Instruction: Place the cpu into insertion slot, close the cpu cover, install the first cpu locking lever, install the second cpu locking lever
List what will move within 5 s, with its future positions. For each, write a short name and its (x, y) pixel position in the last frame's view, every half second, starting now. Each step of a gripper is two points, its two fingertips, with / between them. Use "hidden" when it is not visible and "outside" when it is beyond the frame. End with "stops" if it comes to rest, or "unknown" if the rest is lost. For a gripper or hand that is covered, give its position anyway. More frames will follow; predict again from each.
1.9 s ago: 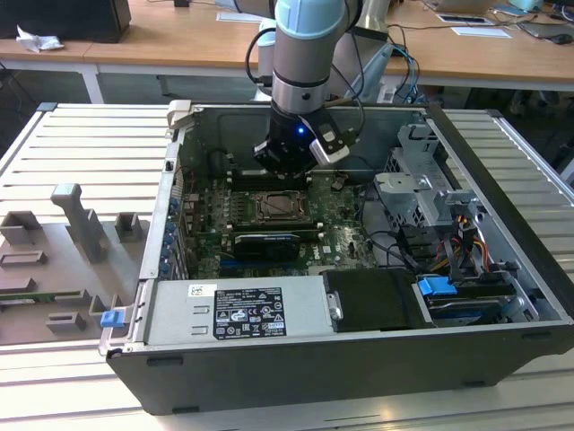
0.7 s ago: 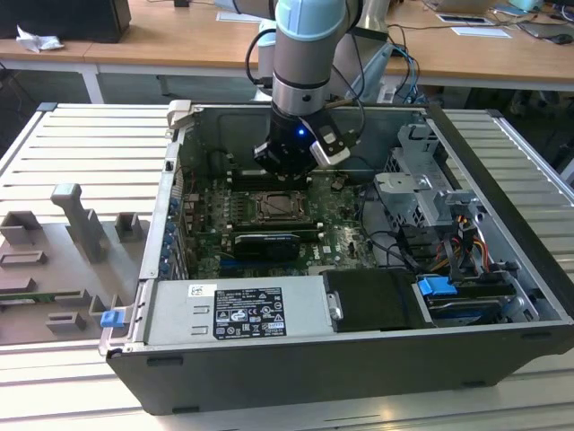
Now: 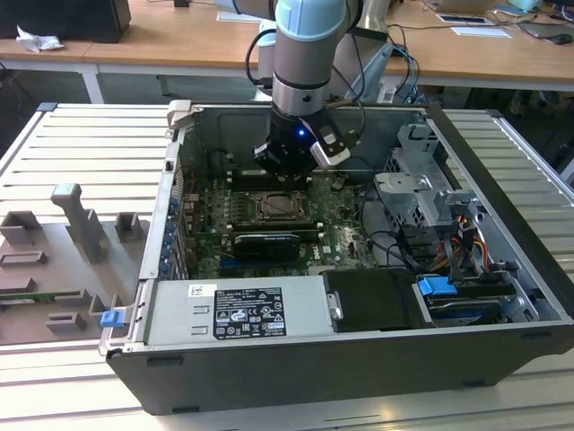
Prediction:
gripper: (288, 192)/(288, 192) (288, 191)/(288, 191) (288, 188)/(288, 188) (289, 181)/(289, 181) (289, 181)/(289, 181) (289, 182)/(289, 183) (290, 184)/(289, 184) (290, 180)/(290, 180) (291, 182)/(290, 182) (291, 183)/(291, 183) (293, 187)/(293, 187)

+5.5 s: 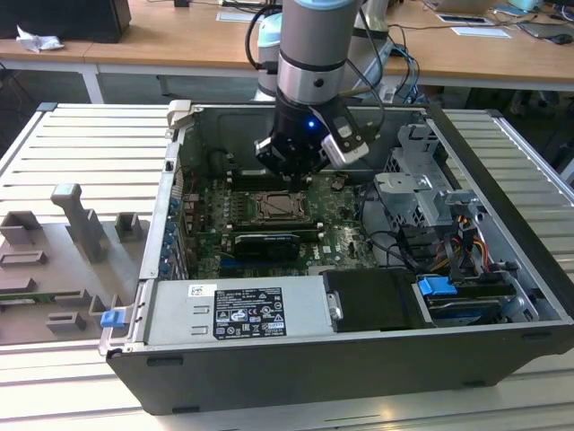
gripper: (294, 193)/(294, 193) (295, 197)/(294, 197) (288, 202)/(287, 202) (284, 206)/(284, 206) (278, 210)/(277, 210) (272, 215)/(272, 215) (268, 217)/(268, 217) (266, 221)/(265, 221) (263, 224)/(263, 224) (259, 223)/(259, 223) (258, 224)/(258, 224)

